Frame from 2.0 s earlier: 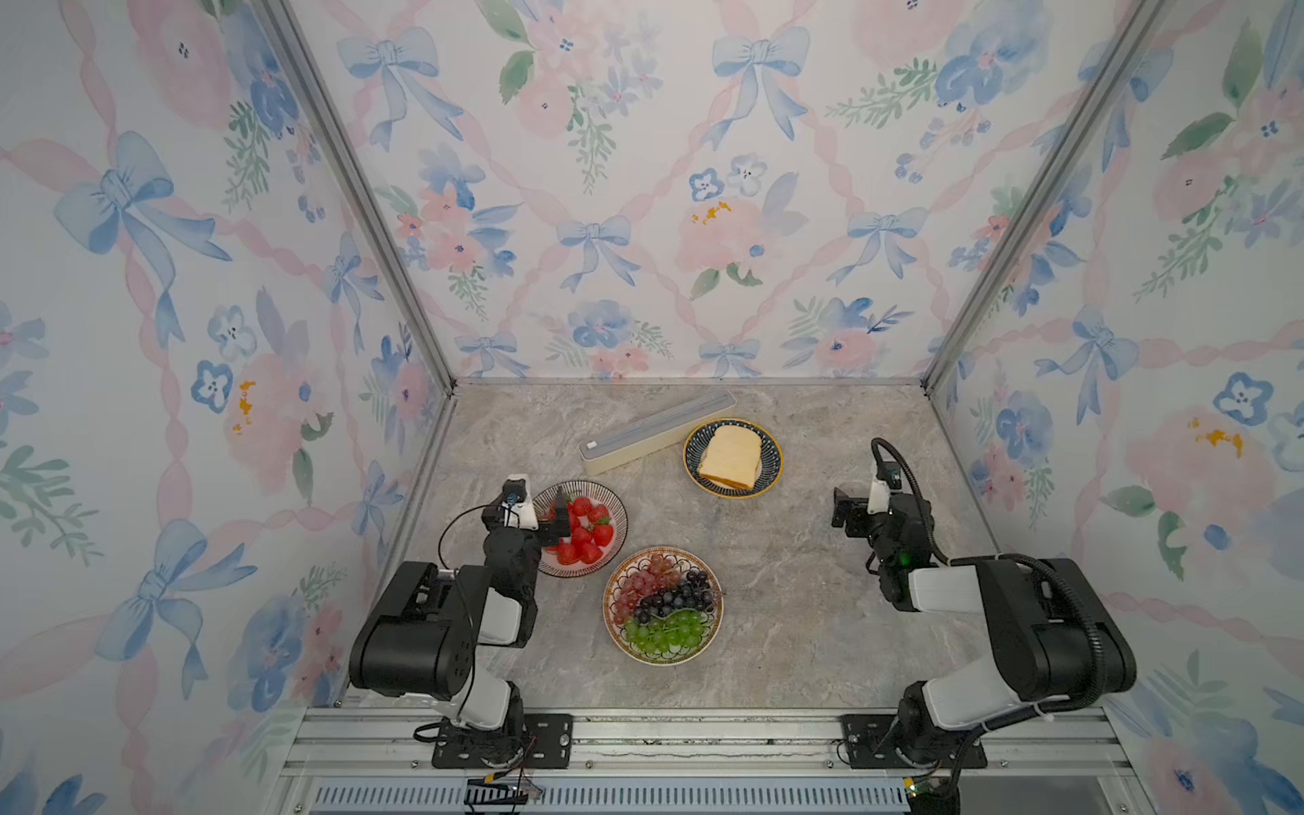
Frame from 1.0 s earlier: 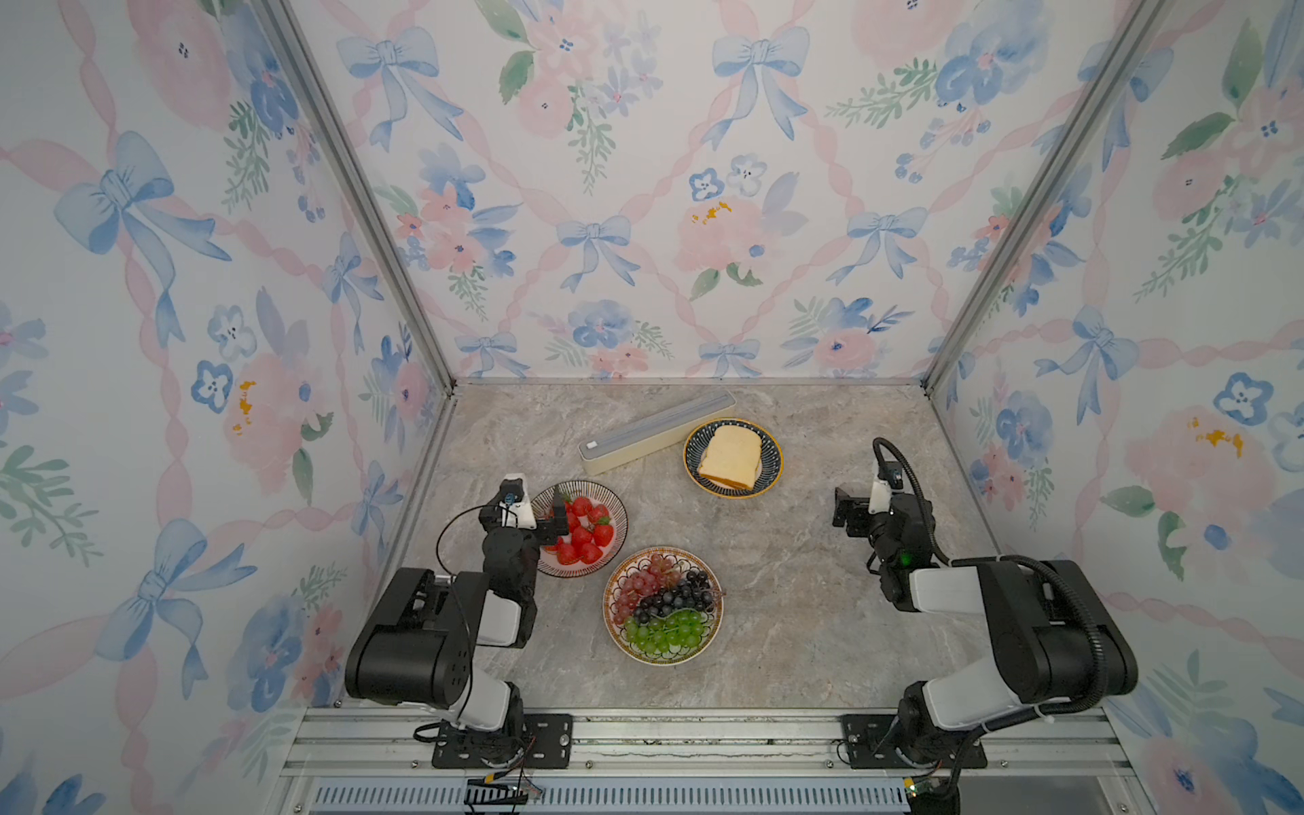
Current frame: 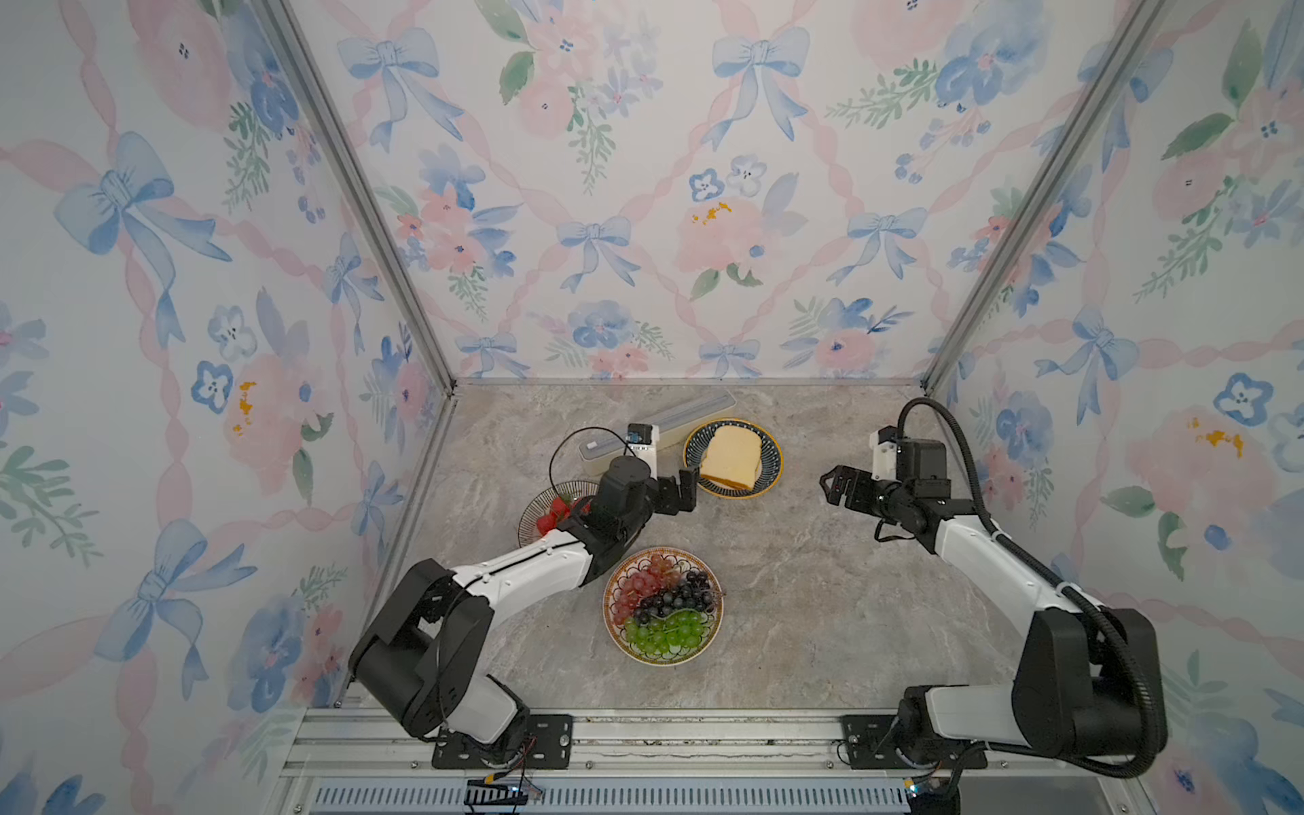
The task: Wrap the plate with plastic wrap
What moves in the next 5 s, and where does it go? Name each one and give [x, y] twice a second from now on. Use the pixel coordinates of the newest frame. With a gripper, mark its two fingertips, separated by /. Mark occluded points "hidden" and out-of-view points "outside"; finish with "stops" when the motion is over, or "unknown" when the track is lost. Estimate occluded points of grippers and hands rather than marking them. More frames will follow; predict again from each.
patterned plate with bread: [731, 458] [731, 458] [731, 458] [731, 458] [723, 481] stops
robot's left gripper: [652, 464]/[699, 469] [683, 468]/[726, 465] [684, 464]/[720, 452] [691, 468]/[725, 456] [685, 478]/[720, 466] [668, 464]/[706, 454] [605, 403]/[648, 396] [556, 447]/[593, 424] [573, 466]/[606, 440] [584, 458]/[616, 433] [594, 451]/[628, 429]
robot's right gripper: [822, 479]/[865, 491] [785, 438]/[816, 454] [760, 429]/[783, 449] [747, 437]/[769, 456] [739, 478]/[764, 494] [762, 484]/[796, 497] [763, 427]/[798, 433] [738, 394]/[765, 407] [710, 381]/[733, 395] [706, 384]/[729, 397] [725, 400]/[745, 412]

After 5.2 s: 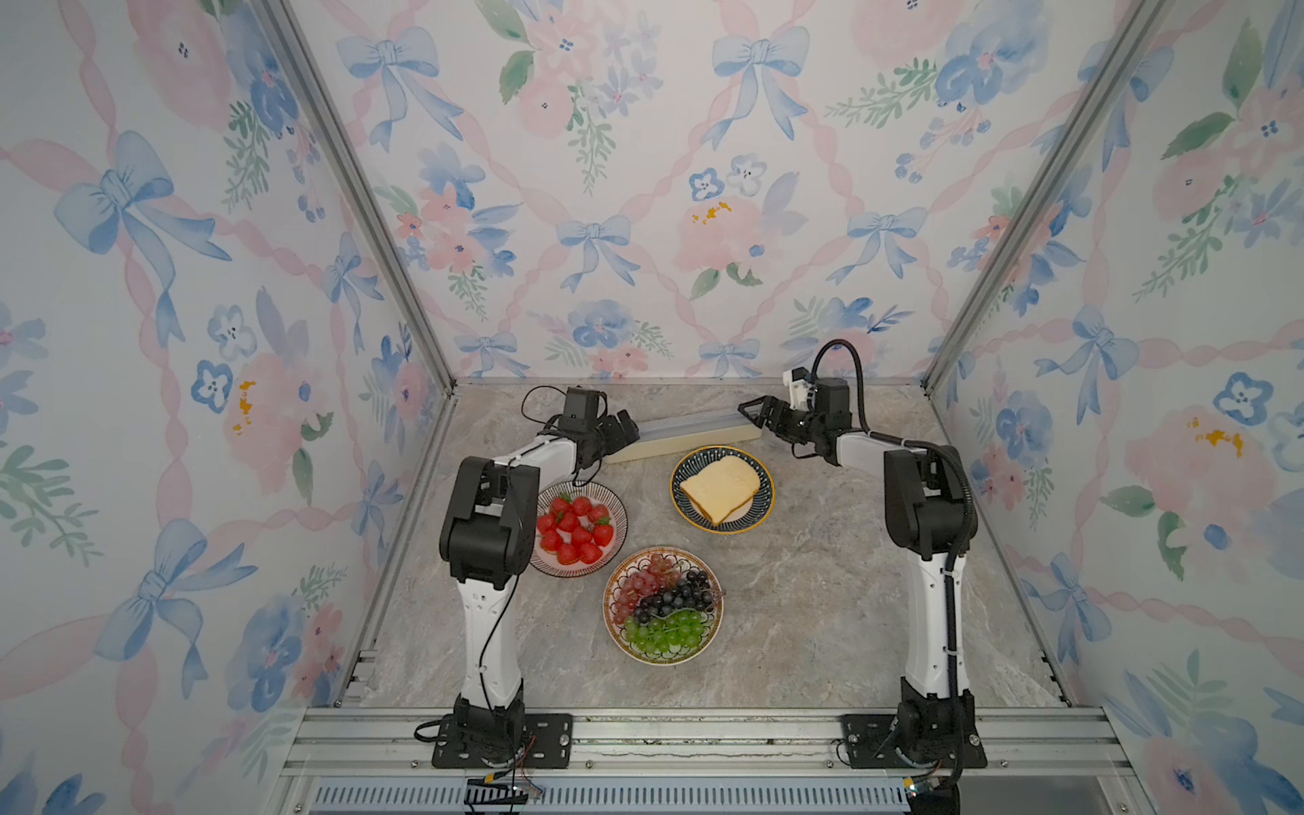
long plastic wrap dispenser box: [681, 434] [711, 444] [730, 450] stops
plate of grapes: [662, 605] [662, 605] [662, 605] [662, 605] [662, 605] [651, 608] [633, 613] [606, 632] [595, 644] stops
robot's left gripper: [604, 448]/[639, 428] [633, 449]/[669, 432] [640, 448]/[676, 432] [628, 455]/[668, 445] [744, 557]/[787, 573] [754, 617]/[799, 638] [717, 596]/[763, 614] [656, 585]/[704, 599] [654, 463]/[702, 468] [635, 429]/[677, 426] [649, 441]/[688, 436]
robot's right gripper: [738, 408]/[760, 419] [773, 430]/[796, 443] [803, 431]/[839, 445] [785, 423]/[827, 431] [798, 430]/[841, 441] [832, 435]/[877, 449] [831, 436]/[876, 449] [810, 437]/[853, 449] [774, 425]/[815, 434] [760, 427]/[800, 436] [733, 427]/[771, 437]

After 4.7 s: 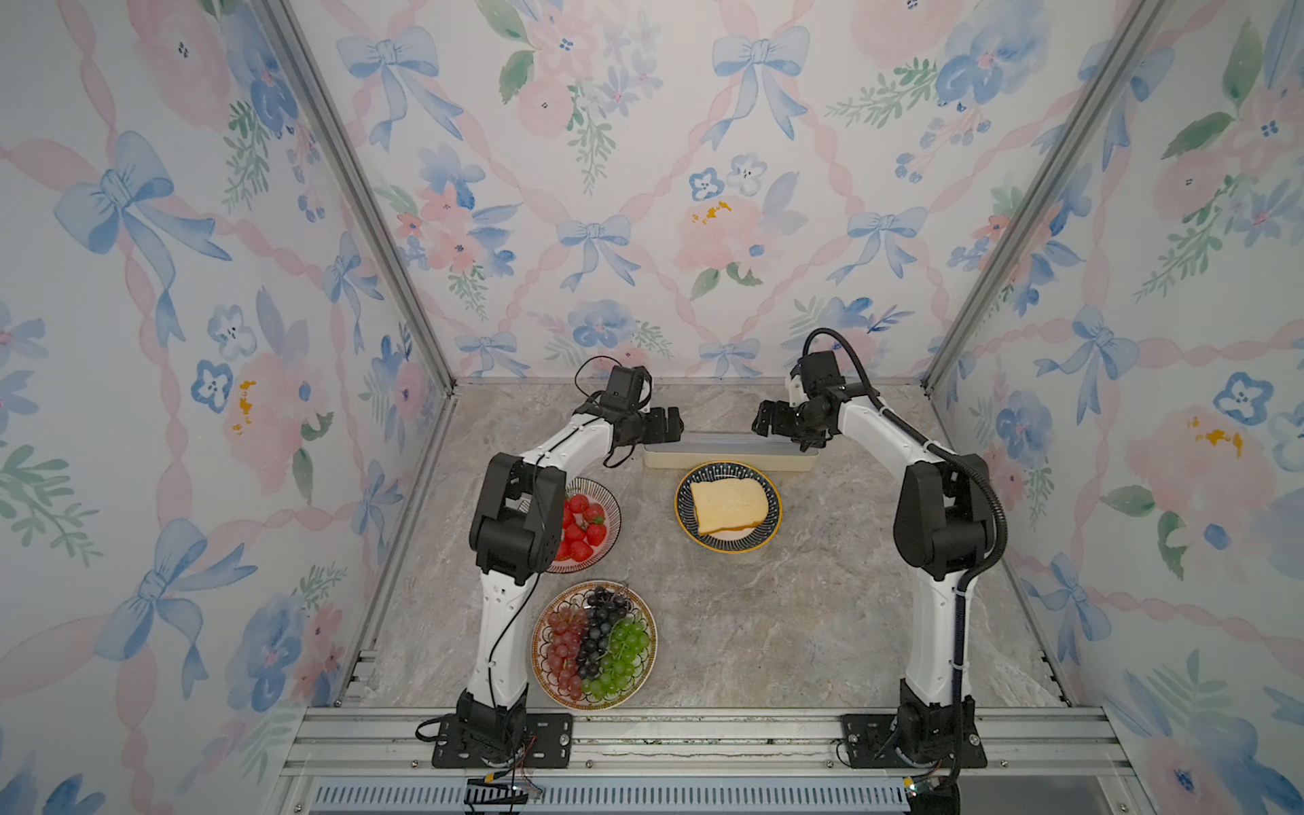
robot's left gripper: [644, 432]/[683, 427] [652, 442]/[691, 438] [642, 438]/[682, 435] [645, 417]/[685, 428] [646, 418]/[685, 430] [648, 418]/[687, 431] [667, 403]/[704, 421] [708, 415]/[736, 438] [725, 411]/[751, 435] [704, 416]/[727, 437] [688, 420]/[701, 435]
robot's right gripper: [752, 428]/[792, 437] [709, 426]/[746, 436] [737, 405]/[773, 410] [784, 433]/[806, 423] [779, 436]/[793, 427] [775, 439]/[783, 434] [775, 435]/[775, 435] [783, 424]/[783, 423] stops

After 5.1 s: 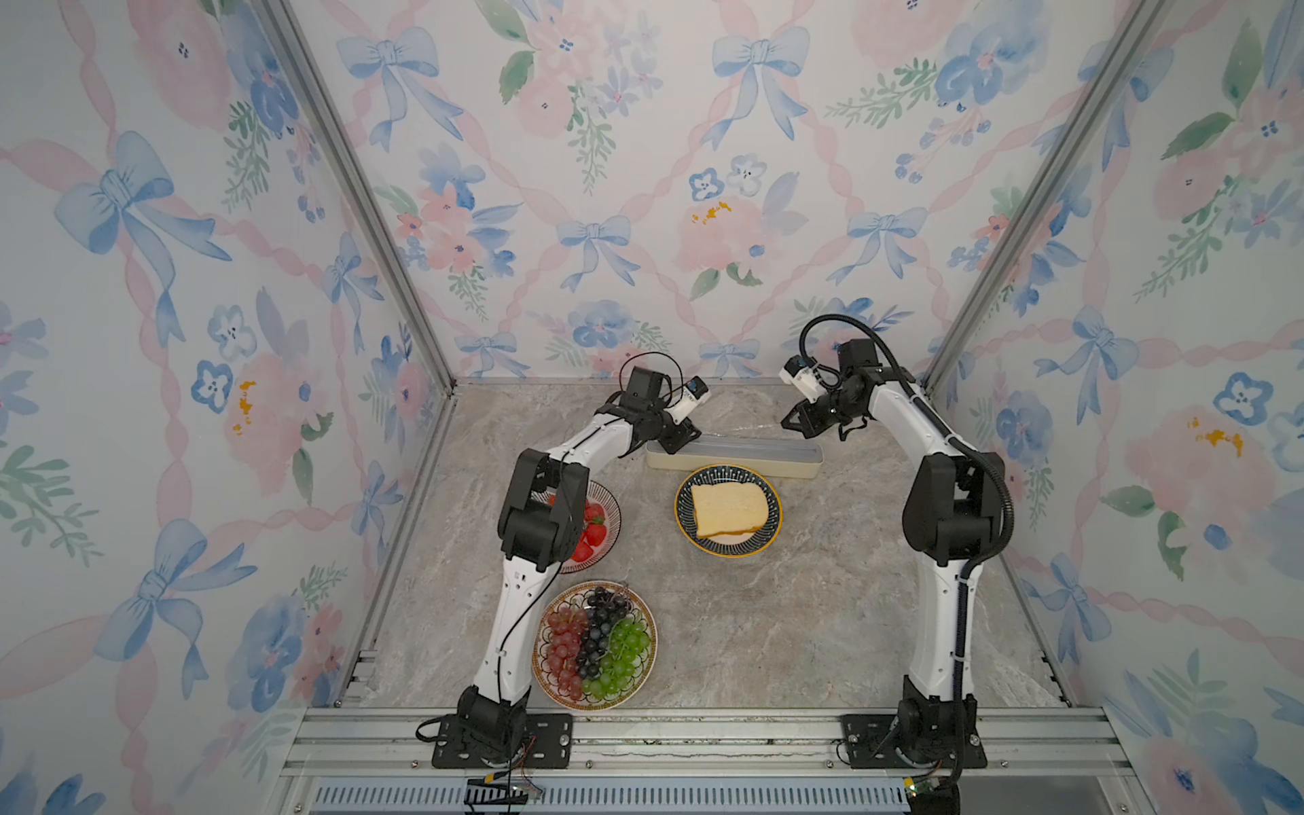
long plastic wrap dispenser box: [733, 452] [733, 444] [729, 448] [729, 418] [732, 397] [735, 404] [733, 408] [731, 410] [733, 414] stops
clear plastic wrap sheet: [736, 436] [733, 430] [731, 430] [738, 391] [742, 368] stops
robot's left gripper: [691, 425]/[700, 435] [693, 423]/[693, 423] [692, 417]/[693, 418] [695, 369]/[695, 370] [695, 341]/[696, 342] [696, 342]/[697, 343] [696, 340]/[697, 342] [696, 338]/[697, 339] [697, 331]/[698, 332] stops
robot's right gripper: [784, 424]/[784, 423] [786, 413]/[786, 413] [785, 411]/[786, 411] [796, 371]/[797, 371] [804, 344]/[805, 344] [804, 342]/[805, 342] [804, 341]/[804, 341] [805, 339]/[805, 339] [809, 333]/[809, 332] stops

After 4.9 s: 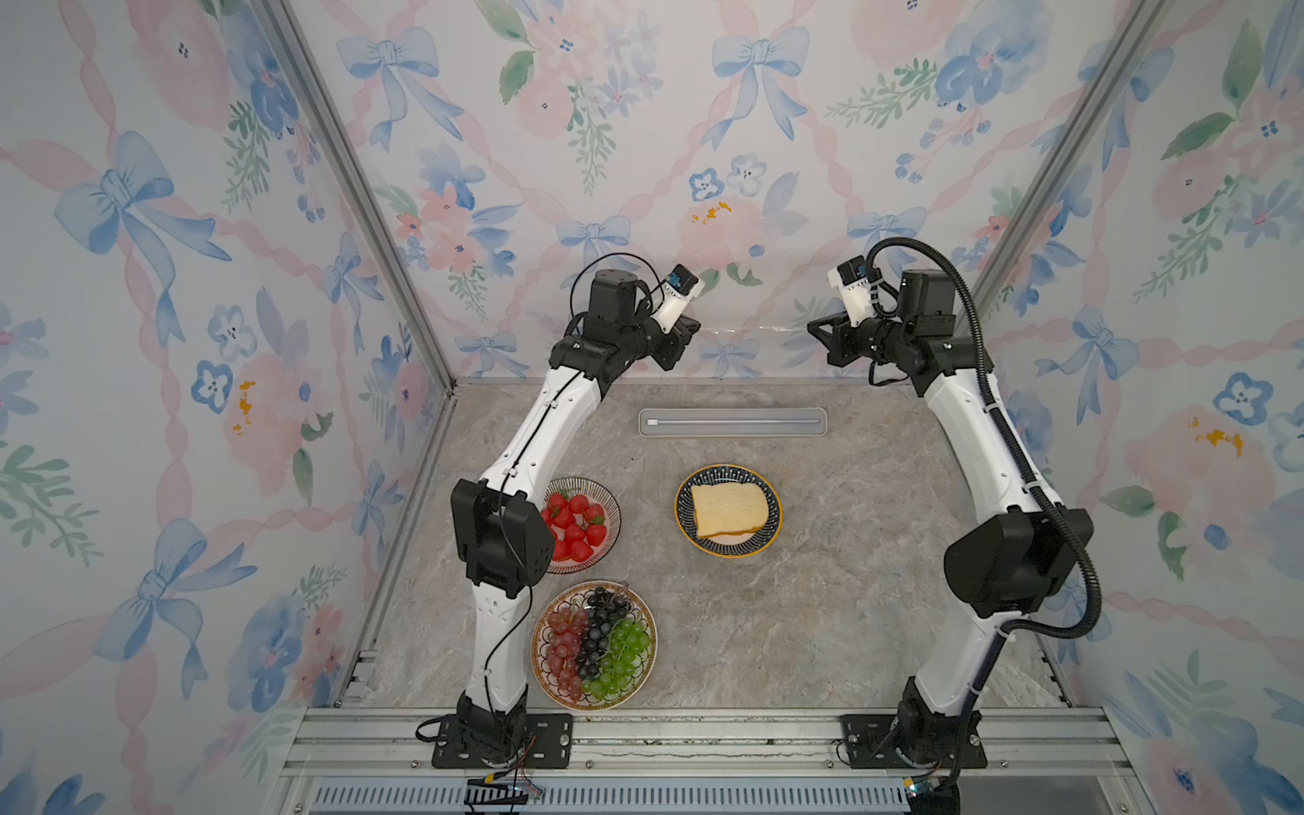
long plastic wrap dispenser box: [731, 422] [738, 418] [738, 428] [729, 423] [722, 428] [723, 430] [720, 435] stops
clear plastic wrap sheet: [744, 371] [746, 369] [746, 371] [742, 366] [738, 366] [738, 365] [738, 366] [738, 369] [738, 377] [738, 415] [739, 453]
robot's left gripper: [697, 324]/[699, 325] [698, 324]/[699, 325] [697, 320]/[698, 321] [695, 312]/[696, 313] [693, 305]/[694, 306] [694, 298]/[695, 299] [694, 293]/[695, 294] [696, 295]/[697, 296] [703, 306]/[704, 307] [699, 334]/[700, 335] [711, 468]/[712, 469]
robot's right gripper: [811, 325]/[812, 325] [811, 319]/[812, 319] [812, 314]/[813, 313] [811, 311]/[812, 310] [811, 307]/[812, 306] [813, 302]/[814, 301] [815, 299]/[816, 298] [815, 299]/[816, 298] [812, 310]/[813, 309] [815, 336]/[816, 335] [810, 443]/[811, 443]

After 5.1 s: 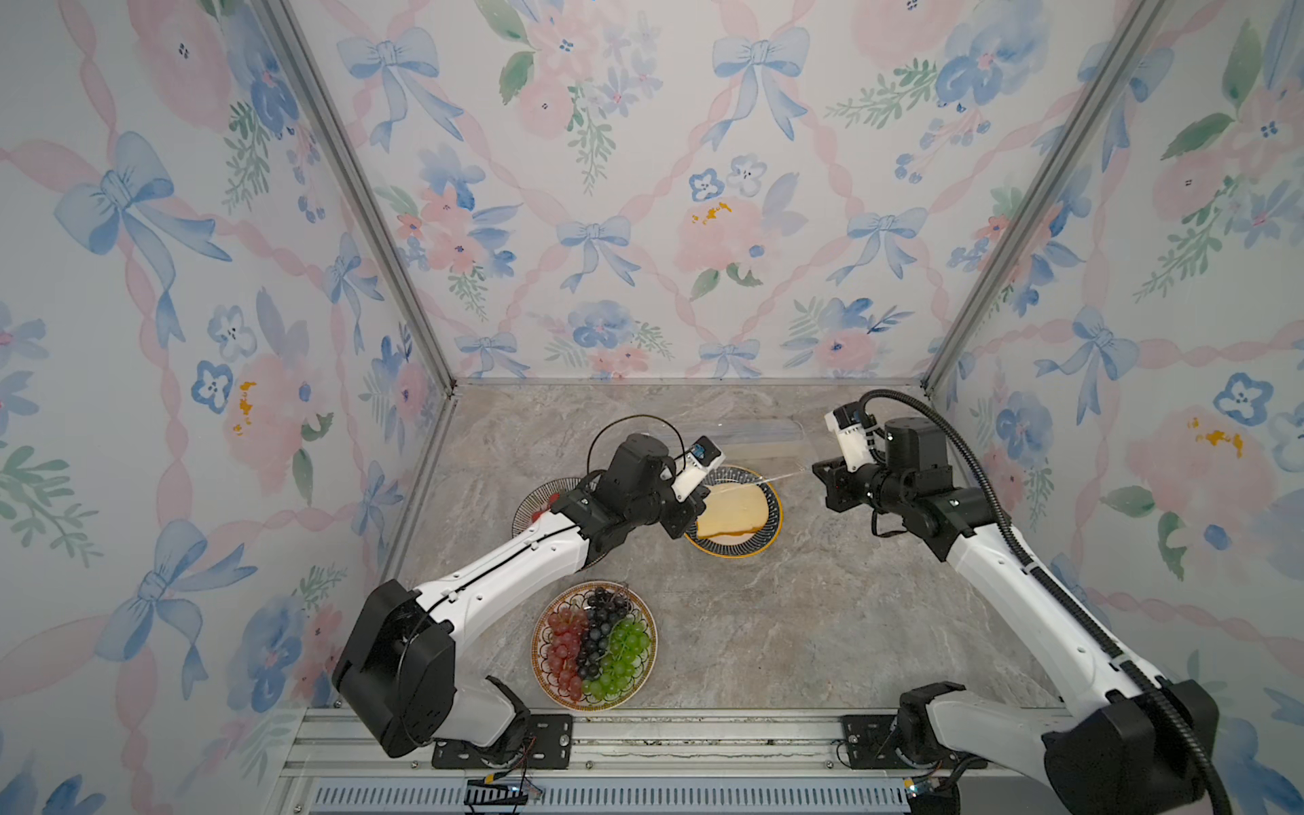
clear plastic wrap sheet: [740, 460] [736, 497] [738, 518] stops
robot's left gripper: [706, 492]/[707, 493] [702, 555]/[703, 556] [699, 580]/[700, 581] [696, 573]/[697, 574] [688, 548]/[691, 550] [650, 516]/[679, 525] [674, 557]/[704, 553] [693, 546]/[720, 540] [683, 537]/[709, 530] [690, 531]/[715, 525] [667, 527]/[695, 523]
robot's right gripper: [814, 468]/[816, 467] [821, 534]/[822, 534] [818, 568]/[819, 568] [807, 563]/[808, 563] [798, 543]/[800, 543] [808, 512]/[846, 531] [765, 531]/[799, 555] [742, 505]/[767, 530] [751, 510]/[780, 535] [744, 507]/[775, 531] [775, 513]/[814, 533]

